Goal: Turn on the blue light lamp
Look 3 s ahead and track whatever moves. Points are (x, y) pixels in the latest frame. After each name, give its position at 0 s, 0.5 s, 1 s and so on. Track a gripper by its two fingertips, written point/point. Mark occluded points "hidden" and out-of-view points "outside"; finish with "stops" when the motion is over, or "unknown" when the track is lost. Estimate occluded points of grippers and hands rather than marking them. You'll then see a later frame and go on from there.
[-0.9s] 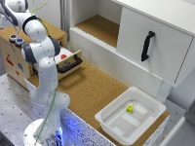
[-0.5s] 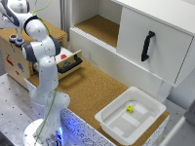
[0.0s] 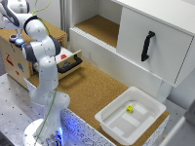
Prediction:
gripper: (20, 34)/(20, 34) (22, 28)/(21, 28) (31, 28)/(21, 28) (38, 29)/(27, 29) (49, 33)/(38, 33) (59, 39)/(48, 37) (59, 36)/(48, 35)

